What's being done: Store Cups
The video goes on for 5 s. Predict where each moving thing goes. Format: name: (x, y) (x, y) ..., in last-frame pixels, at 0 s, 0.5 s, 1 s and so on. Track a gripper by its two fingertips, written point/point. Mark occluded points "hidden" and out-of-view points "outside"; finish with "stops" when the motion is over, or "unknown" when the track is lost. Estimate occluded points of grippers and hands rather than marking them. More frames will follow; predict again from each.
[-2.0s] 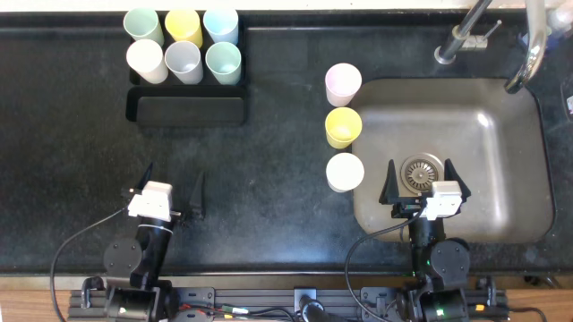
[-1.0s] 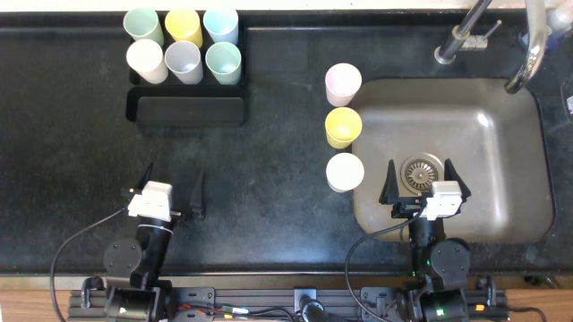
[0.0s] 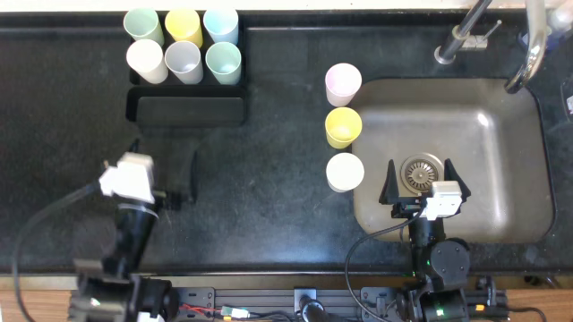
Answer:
pink cup: (343, 84) (343, 84) (343, 84) (343, 84) (343, 84) (346, 79) (326, 34) (157, 33) (126, 79) (137, 90) (139, 93)
left gripper: (138, 137)/(195, 150) (184, 40)/(238, 52) (292, 66)/(322, 67) (323, 84)/(350, 81) (326, 88)/(342, 88) (332, 87)/(339, 88) (312, 43)/(320, 44) (143, 42)/(149, 43) (111, 86)/(117, 84) (119, 97)/(127, 94) (119, 102)/(136, 95)

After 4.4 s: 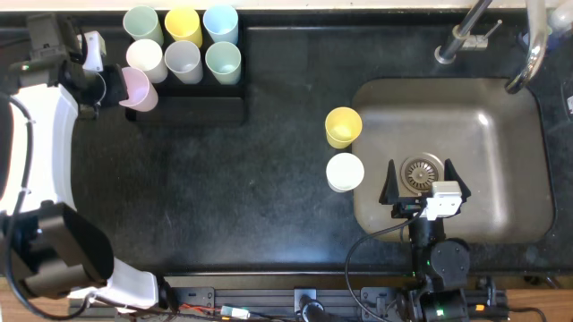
yellow cup: (343, 127) (343, 127) (343, 127) (343, 127) (343, 127) (343, 127) (343, 127) (334, 105) (203, 63) (174, 79) (173, 93)
left gripper: (119, 96)/(125, 94) (119, 101)/(134, 95) (119, 107)/(143, 96) (176, 93)/(206, 84) (271, 78)/(304, 75) (299, 104)/(331, 102) (322, 126)/(346, 125) (319, 109)/(328, 109) (192, 80)/(198, 77) (167, 96)/(172, 92) (167, 107)/(172, 101)

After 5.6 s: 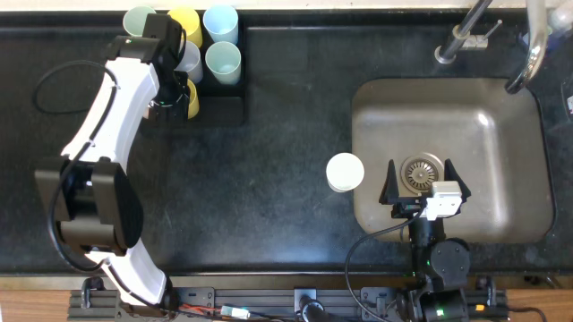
left gripper: (170, 117)/(182, 94) (149, 115)/(164, 88) (119, 87)/(112, 29) (104, 137)/(160, 133) (133, 158)/(186, 160) (144, 164)/(192, 165) stops
right gripper: (391, 159)/(448, 158) (391, 159)/(448, 158) (391, 159)/(448, 158) (391, 159)/(448, 158) (391, 159)/(448, 158) (391, 159)/(448, 158) (391, 159)/(448, 158) (391, 159)/(448, 158) (392, 155)/(449, 154) (389, 157)/(435, 161) (366, 164)/(407, 165)

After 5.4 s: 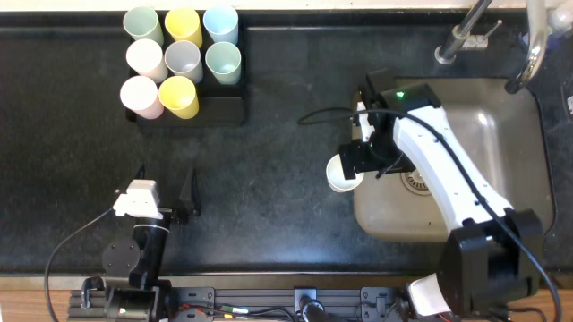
white cup: (345, 173) (343, 170) (323, 142) (258, 71) (239, 91) (233, 93) (228, 97) (225, 98) (222, 97) (218, 97) (216, 97)
right gripper: (347, 171)/(385, 168) (352, 167)/(366, 166) (336, 143)/(344, 143) (280, 75)/(287, 75) (250, 92)/(257, 91) (242, 94)/(249, 93) (237, 97)/(244, 96) (234, 99)/(245, 97) (232, 100)/(249, 97) (245, 81)/(275, 76) (322, 90)/(362, 85)

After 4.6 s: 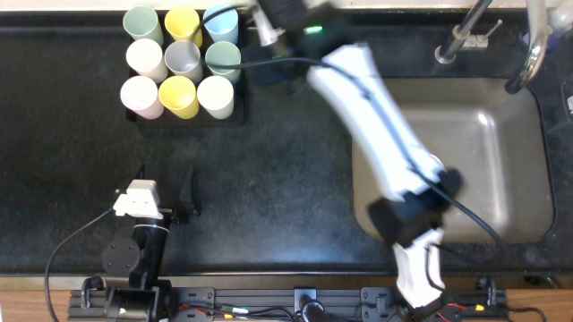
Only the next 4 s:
right gripper: (252, 72)/(287, 65) (339, 95)/(380, 90) (375, 132)/(428, 122) (375, 154)/(433, 141) (373, 161)/(429, 149) (371, 168)/(424, 157) stops

